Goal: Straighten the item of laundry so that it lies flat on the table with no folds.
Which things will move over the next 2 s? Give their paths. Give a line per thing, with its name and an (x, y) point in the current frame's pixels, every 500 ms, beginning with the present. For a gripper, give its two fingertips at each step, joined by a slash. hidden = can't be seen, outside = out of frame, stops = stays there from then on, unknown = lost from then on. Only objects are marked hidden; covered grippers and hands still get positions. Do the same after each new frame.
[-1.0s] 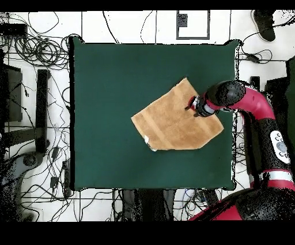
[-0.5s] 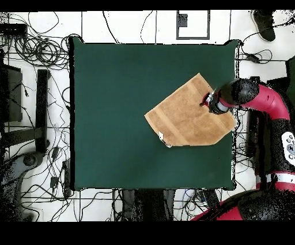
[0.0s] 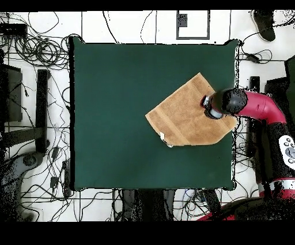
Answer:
gripper: (204, 104)/(211, 108) (204, 103)/(212, 106) (204, 103)/(212, 106) (202, 104)/(210, 107) (192, 105)/(201, 107)

